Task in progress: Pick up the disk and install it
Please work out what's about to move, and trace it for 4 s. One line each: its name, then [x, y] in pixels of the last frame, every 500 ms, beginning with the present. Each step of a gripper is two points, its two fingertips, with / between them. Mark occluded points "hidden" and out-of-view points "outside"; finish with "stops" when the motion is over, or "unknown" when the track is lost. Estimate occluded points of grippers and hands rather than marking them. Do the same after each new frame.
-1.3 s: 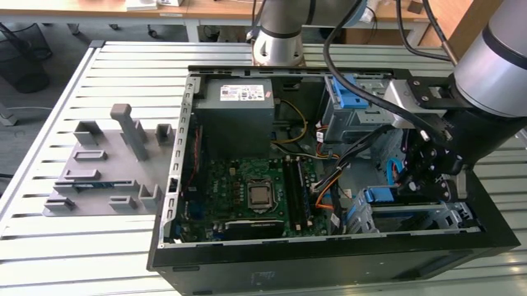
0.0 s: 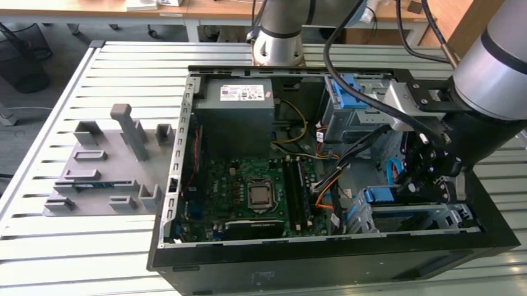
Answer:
gripper: [403, 185]/[405, 191] [403, 185]/[406, 191] [403, 185]/[406, 191] [402, 183]/[406, 194] [404, 181]/[408, 192] [406, 178]/[410, 189] [408, 175]/[413, 186] [410, 178]/[412, 182] [411, 180]/[411, 180]

